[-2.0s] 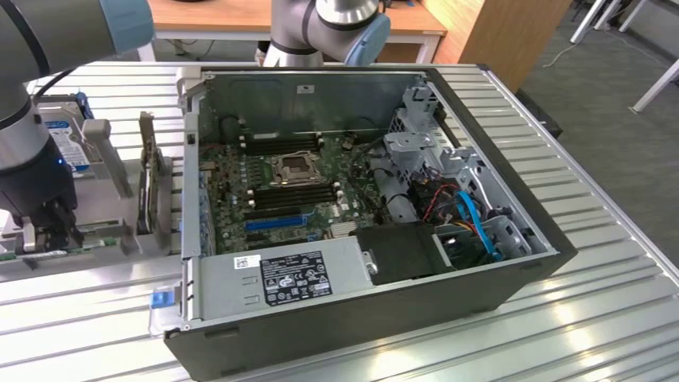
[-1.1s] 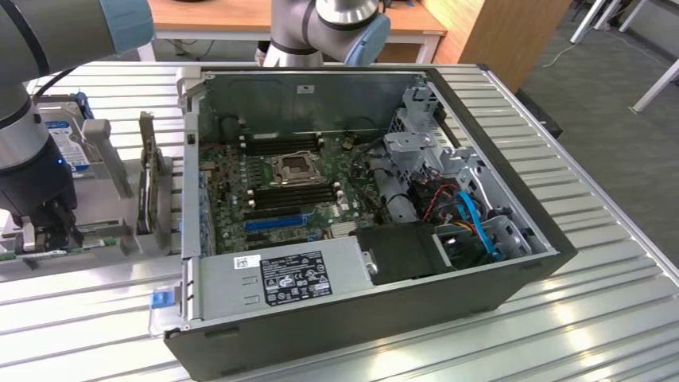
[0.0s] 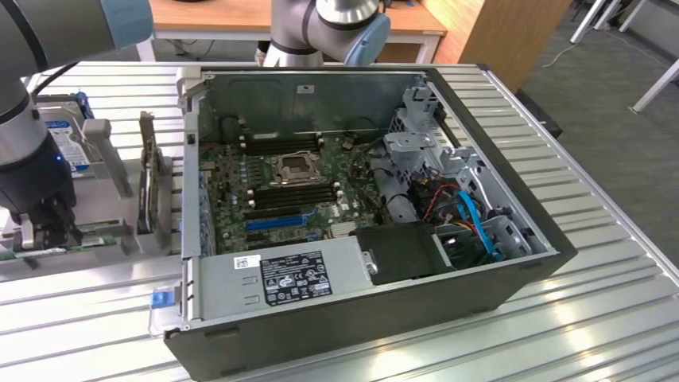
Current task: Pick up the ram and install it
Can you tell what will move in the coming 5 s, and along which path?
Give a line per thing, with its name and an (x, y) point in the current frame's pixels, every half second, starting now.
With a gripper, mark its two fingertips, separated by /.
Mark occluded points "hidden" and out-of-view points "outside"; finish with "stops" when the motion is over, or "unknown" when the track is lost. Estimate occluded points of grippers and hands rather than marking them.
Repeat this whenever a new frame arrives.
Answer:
green RAM stick: (55, 249) (54, 248) (53, 245) (51, 243) (49, 239) (47, 235) (44, 230) (42, 225) (40, 221) (38, 216) (36, 211)
black robot gripper: (69, 246)/(69, 243) (68, 244)/(68, 241) (66, 242)/(66, 239) (65, 238)/(65, 235) (63, 234)/(64, 231) (60, 229)/(62, 226) (58, 225)/(59, 221) (56, 220)/(57, 217) (54, 216)/(55, 213) (52, 212)/(53, 209) (49, 207)/(50, 204)

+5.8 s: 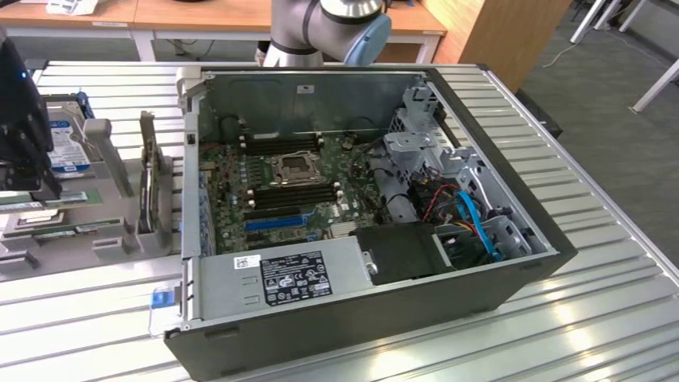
green RAM stick: (32, 204) (30, 199) (28, 194) (25, 188) (23, 182) (20, 176) (17, 171) (14, 166) (11, 160) (8, 156) (7, 153)
black robot gripper: (46, 199)/(47, 196) (43, 195)/(44, 192) (40, 190)/(41, 187) (37, 184)/(38, 181) (34, 178)/(35, 175) (30, 172)/(31, 169) (27, 166)/(28, 163) (23, 160)/(24, 157) (20, 155)/(21, 152) (16, 150)/(17, 147) (14, 147)/(15, 144)

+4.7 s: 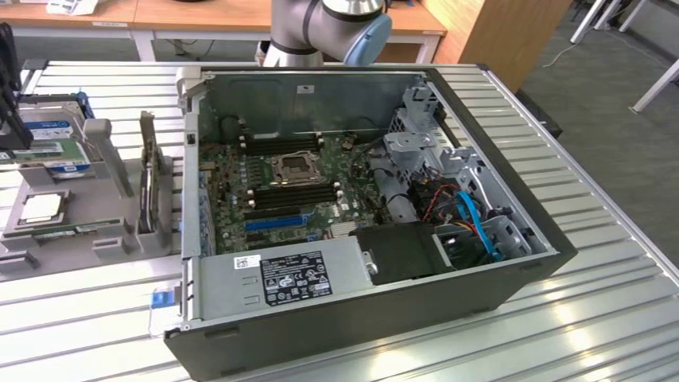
green RAM stick: (7, 154) (6, 152) (6, 150) (9, 150) (11, 149) (13, 149) (18, 149) (25, 148) (32, 148) (38, 147) (46, 146)
black robot gripper: (15, 149)/(16, 145) (14, 146)/(15, 143) (14, 144)/(15, 141) (18, 144)/(19, 141) (21, 144)/(22, 140) (24, 143)/(26, 140) (30, 143)/(31, 140) (39, 143)/(40, 140) (47, 142)/(48, 139) (55, 142)/(56, 139) (63, 142)/(64, 139)

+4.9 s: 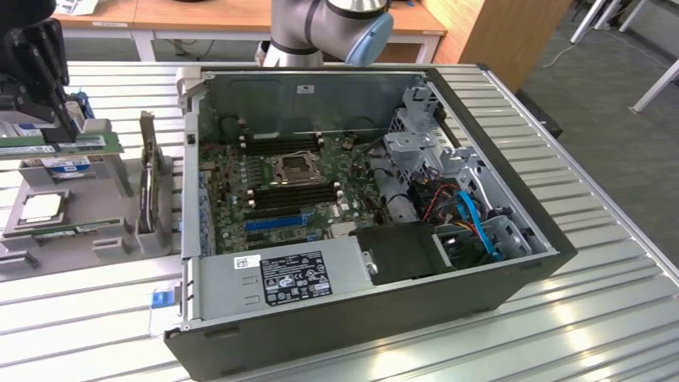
green RAM stick: (44, 146) (54, 146) (64, 145) (75, 145) (86, 144) (97, 143) (108, 143) (119, 142) (130, 141) (142, 140) (156, 139)
black robot gripper: (60, 142)/(62, 139) (72, 142)/(73, 138) (83, 141)/(84, 138) (94, 140)/(95, 137) (106, 140)/(107, 137) (117, 139)/(118, 136) (129, 139)/(130, 135) (140, 138)/(141, 135) (153, 137)/(154, 134) (165, 136)/(166, 133) (179, 135)/(180, 132)

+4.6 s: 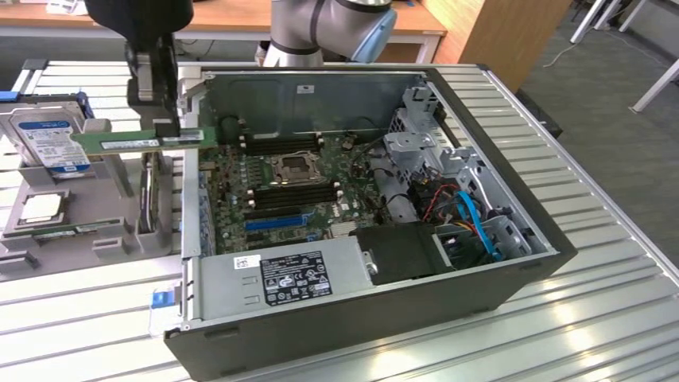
green RAM stick: (144, 140) (159, 139) (175, 139) (187, 138) (201, 137) (214, 136) (225, 136) (237, 136) (250, 135) (262, 135) (273, 135)
black robot gripper: (168, 136)/(169, 133) (182, 135)/(183, 132) (196, 134)/(197, 131) (208, 134)/(208, 131) (222, 133)/(222, 130) (235, 132)/(235, 129) (246, 132)/(246, 128) (259, 131)/(259, 128) (271, 130)/(271, 127) (284, 130)/(284, 127) (295, 129)/(295, 126)

